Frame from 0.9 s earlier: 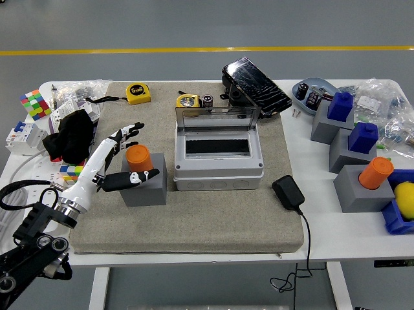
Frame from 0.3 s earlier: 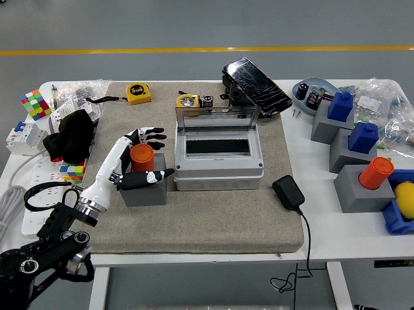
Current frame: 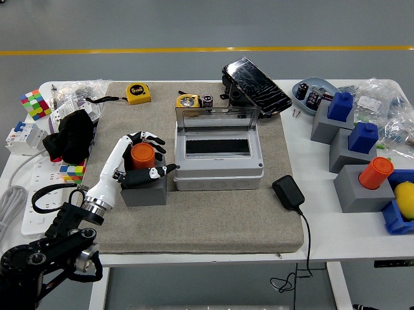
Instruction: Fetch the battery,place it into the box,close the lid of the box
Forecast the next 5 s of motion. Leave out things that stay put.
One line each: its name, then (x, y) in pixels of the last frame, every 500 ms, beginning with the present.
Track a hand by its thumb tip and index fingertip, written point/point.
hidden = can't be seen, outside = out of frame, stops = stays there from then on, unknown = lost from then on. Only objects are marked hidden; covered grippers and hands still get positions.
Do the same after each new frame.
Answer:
orange cylindrical battery: (143, 161) (138, 161) (158, 132) (209, 139) (216, 146) (221, 146) (215, 148) (214, 148) stops
tinted transparent box lid: (217, 118) (217, 118) (217, 118) (217, 118) (217, 118) (217, 118) (218, 117) (218, 119) (220, 126) (222, 137) (221, 147)
left robot hand: (176, 166)/(164, 143) (171, 156)/(153, 151) (196, 140)/(177, 121) (240, 160)/(230, 127) (245, 169)/(241, 130) (250, 169)/(250, 127) (256, 160)/(259, 115) (263, 134)/(256, 82) (258, 149)/(250, 106) (257, 161)/(249, 125) (259, 150)/(249, 114)

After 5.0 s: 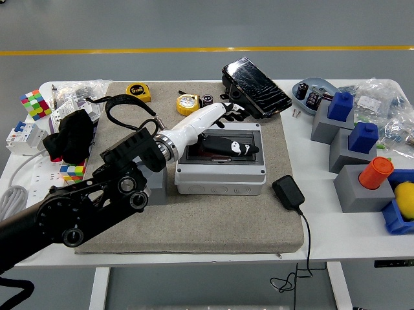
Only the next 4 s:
left robot hand: (259, 150)/(249, 114) (196, 76)/(180, 46) (105, 52)/(92, 33) (49, 39)/(38, 26) (47, 39)/(36, 25) (51, 45)/(39, 32) (55, 47)/(43, 33) (58, 48)/(46, 35) (58, 48)/(47, 36)

